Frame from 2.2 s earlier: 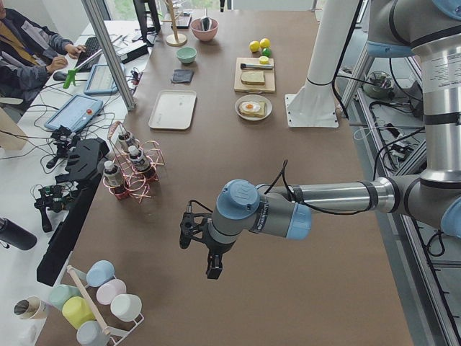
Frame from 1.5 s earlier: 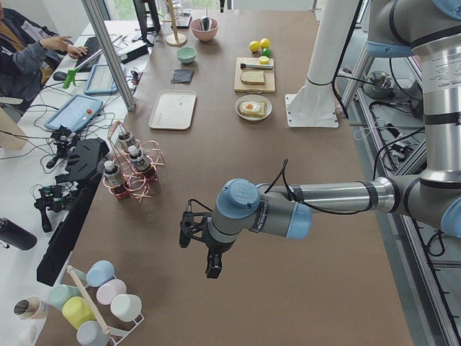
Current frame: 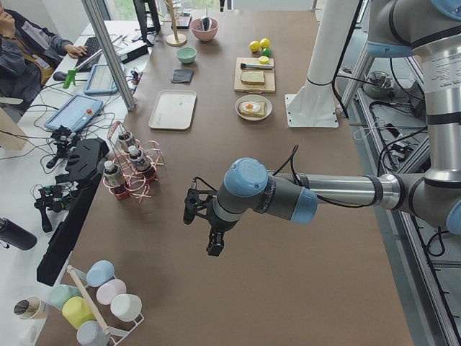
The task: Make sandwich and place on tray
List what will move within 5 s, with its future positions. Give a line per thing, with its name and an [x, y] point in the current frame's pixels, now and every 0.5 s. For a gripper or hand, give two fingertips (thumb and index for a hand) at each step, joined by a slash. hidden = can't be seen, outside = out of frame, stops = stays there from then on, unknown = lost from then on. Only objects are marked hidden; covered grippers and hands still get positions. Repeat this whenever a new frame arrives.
robot's left gripper: [209, 251]/[212, 223] [211, 248]/[214, 220] [215, 251]/[217, 223] [217, 253]/[219, 225] stops
robot's right gripper: [222, 13]/[222, 6] [223, 14]/[222, 9] [227, 24]/[227, 19] [233, 44]/[234, 39] [243, 60]/[243, 54] [251, 70]/[251, 63] [254, 75]/[254, 69] [254, 77]/[254, 71] stops

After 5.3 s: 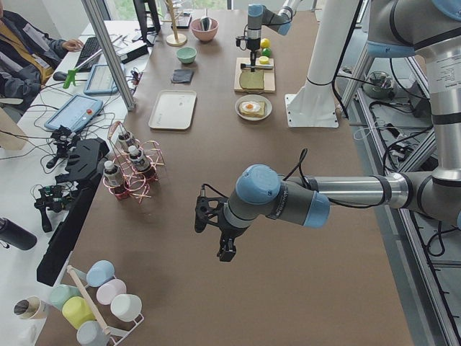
plain bread slice: [252, 79] [252, 84] [252, 88] [251, 93] [252, 97] [252, 101] stops
robot's left gripper: [220, 255]/[221, 226] [220, 255]/[221, 227] [220, 256]/[221, 227] [220, 255]/[221, 227] [220, 255]/[221, 227] [220, 255]/[221, 226] [219, 254]/[220, 225] [219, 252]/[219, 223] [218, 229]/[216, 201] [220, 190]/[220, 166] [223, 153]/[221, 132]
robot's right gripper: [253, 74]/[253, 73] [250, 72]/[250, 72] [250, 75]/[250, 75] [252, 88]/[252, 88] [252, 96]/[252, 96] [253, 97]/[253, 97] [253, 98]/[253, 97] [249, 95]/[250, 94] [235, 82]/[237, 80] [229, 62]/[230, 59] [228, 47]/[227, 43]

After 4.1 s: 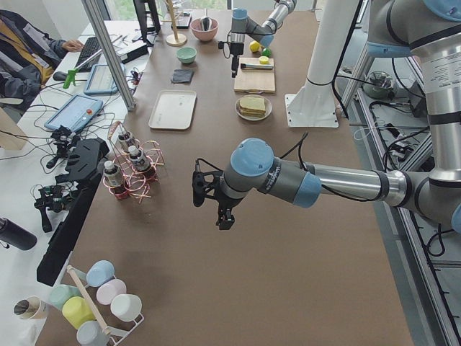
plain bread slice: [252, 105] [252, 105] [252, 105] [252, 105] [252, 105] [252, 105] [252, 105] [252, 105] [249, 103] [245, 100] [240, 98]
round white plate: [254, 107] [254, 107] [254, 107] [254, 107] [254, 107] [254, 107] [254, 107] [254, 107] [251, 106] [247, 103] [242, 100]
bread slice with fried egg: [252, 108] hidden hidden hidden [252, 108] [252, 108] [252, 108] [252, 108] [249, 107] [245, 104] [241, 101]
hand on the left: outside [43, 50]/[47, 53] [34, 41]/[38, 44] [18, 25]/[22, 26] [7, 18]/[12, 18] [28, 60]/[33, 61] [42, 86]/[46, 87] stops
robot's left gripper: [219, 218]/[217, 192] [221, 179]/[221, 156] [225, 144]/[222, 124] [238, 116]/[236, 102] [249, 117]/[249, 106] [250, 123]/[250, 112] [253, 122]/[253, 115] [254, 124]/[254, 118] [255, 123]/[255, 118] [257, 122]/[257, 120] [251, 115]/[251, 115]
robot's right gripper: [233, 77]/[235, 74] [228, 57]/[228, 53] [228, 46]/[227, 41] [228, 42]/[228, 38] [230, 39]/[230, 34] stops

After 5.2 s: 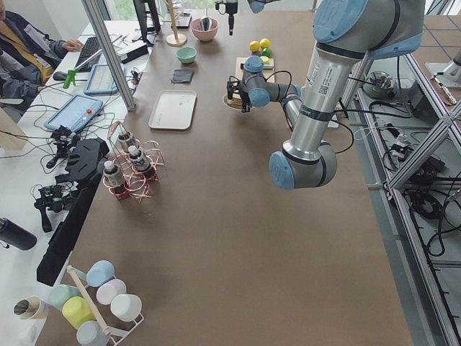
plain bread slice: [238, 97] [222, 96] [206, 94] [192, 97] [179, 99] [170, 101] stops
round white plate: [241, 99] [224, 98] [207, 97] [194, 99] [180, 102] [171, 104] stops
bread slice with fried egg: [239, 100] [223, 99] [206, 98] [193, 100] [179, 103] [170, 105] [173, 106] stops
robot's left gripper: [245, 113]/[245, 112] [224, 109]/[224, 108] [198, 111]/[198, 110] [181, 118]/[181, 117] [173, 119]/[173, 118] [172, 118]/[172, 117] [174, 120]/[175, 116] [173, 121]/[174, 109] [190, 121]/[191, 109] [204, 138]/[206, 125] [200, 184]/[208, 168]
robot's right gripper: [231, 37]/[231, 32] [231, 37]/[231, 32] [231, 36]/[231, 32] [231, 36]/[230, 32] [230, 35]/[229, 31] [229, 34]/[229, 30] [229, 34]/[229, 30] [229, 33]/[228, 29] [228, 30]/[228, 25] [229, 18]/[228, 13] [232, 9]/[230, 3]

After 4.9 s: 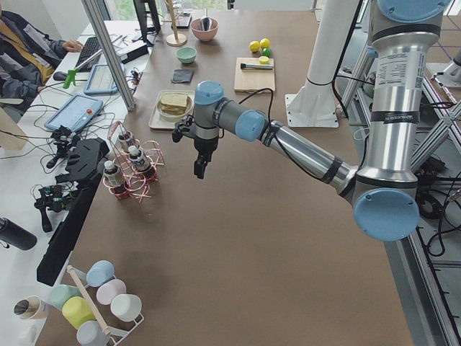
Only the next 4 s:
robot's left gripper: [201, 171]/[207, 156] [210, 227]/[221, 204] [227, 264]/[234, 236] [229, 272]/[236, 244] stops

